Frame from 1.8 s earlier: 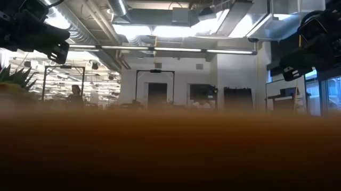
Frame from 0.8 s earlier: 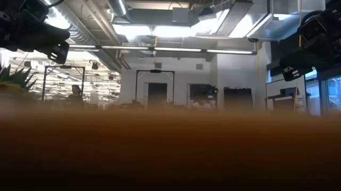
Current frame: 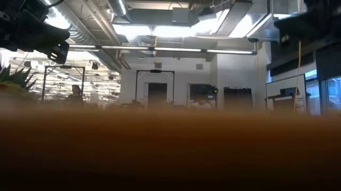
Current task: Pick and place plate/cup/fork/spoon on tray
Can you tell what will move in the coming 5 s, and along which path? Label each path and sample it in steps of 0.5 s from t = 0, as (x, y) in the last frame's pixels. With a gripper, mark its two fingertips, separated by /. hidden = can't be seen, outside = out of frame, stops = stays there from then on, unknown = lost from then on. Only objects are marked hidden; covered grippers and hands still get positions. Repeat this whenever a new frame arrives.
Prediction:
robot's right gripper: (276, 22)/(275, 22) (278, 3)/(277, 4) outside outside (231, 20)/(231, 23) (224, 33)/(223, 39) (216, 54)/(215, 60) (227, 53)/(224, 59) (279, 53)/(278, 58) outside outside

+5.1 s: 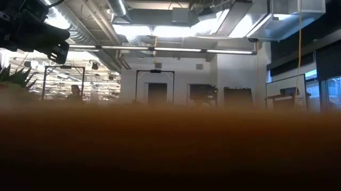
metal spoon: hidden hidden hidden hidden hidden hidden hidden hidden hidden (326, 101) (308, 102)
robot's right gripper: outside outside outside outside outside outside outside outside outside outside (310, 95)/(312, 95)

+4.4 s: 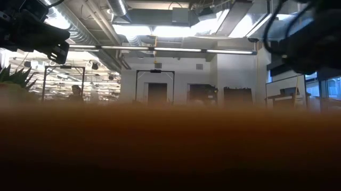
metal spoon: (329, 100) (312, 102) (294, 103) (277, 105) hidden hidden hidden hidden hidden hidden hidden
robot's right gripper: outside (315, 94)/(317, 94) (284, 100)/(286, 100) (280, 109)/(282, 109) (285, 120)/(286, 120) (282, 120)/(285, 120) (280, 120)/(283, 120) (279, 120)/(282, 120) (280, 120)/(284, 120) (278, 119)/(283, 119) (270, 89)/(270, 89)

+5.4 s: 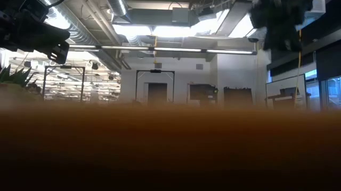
orange plate: (170, 149) (170, 149) (170, 149) (170, 149) (170, 149) (170, 149) (170, 149) (170, 148) (170, 148) (179, 121) (200, 66)
robot's left gripper: (67, 35)/(67, 35) (70, 9)/(70, 9) (77, 11)/(77, 11) (74, 6)/(74, 6) (71, 16)/(71, 16) stops
robot's right gripper: (263, 49)/(263, 49) (245, 30)/(245, 30) (243, 33)/(243, 33) (242, 34)/(242, 34) (243, 33)/(243, 34) (249, 38)/(248, 44) (234, 72)/(234, 81) (220, 109)/(219, 115) (226, 117)/(224, 123) (220, 126)/(220, 128) (220, 115)/(220, 115)

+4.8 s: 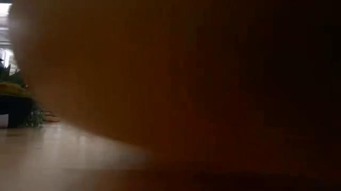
orange plate: (192, 82) (213, 42) (215, 66) (216, 90) (219, 107) (225, 114) (228, 116) stops
robot's left gripper: (71, 16)/(71, 16) (71, 16)/(71, 16) (71, 16)/(71, 16) (71, 16)/(71, 16) (71, 16)/(71, 16) (73, 16)/(73, 16) (72, 16)/(72, 16) (70, 12)/(70, 12) (65, 3)/(65, 3) stops
robot's right gripper: (219, 125)/(219, 125) (217, 86)/(217, 86) (217, 73)/(217, 73) (211, 85)/(211, 85) (231, 106)/(231, 106) (238, 116)/(238, 116) (240, 117)/(243, 117) (224, 81)/(227, 82) (219, 53)/(219, 56) (254, 80)/(256, 81) (285, 111)/(287, 110)

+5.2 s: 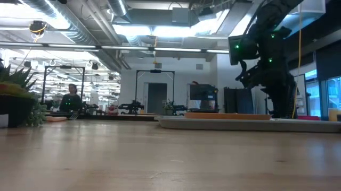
orange plate: (228, 116) (227, 116) (226, 116) (226, 116) (225, 117) (219, 117) stops
gray tray: (249, 125) (249, 125) (249, 125) (249, 125) (248, 125) (241, 125) (239, 127) stops
metal spoon: (273, 119) hidden hidden (273, 119) (274, 119) (272, 119) (277, 120) (283, 121) stops
robot's right gripper: (281, 117)/(284, 117) (276, 124)/(279, 124) (272, 124)/(274, 124) (266, 124)/(268, 124) (266, 131)/(268, 131) (257, 129)/(258, 130) (262, 133)/(262, 134) (272, 126)/(270, 129) (194, 74)/(196, 78) (136, 87)/(139, 89) (139, 117)/(142, 118)

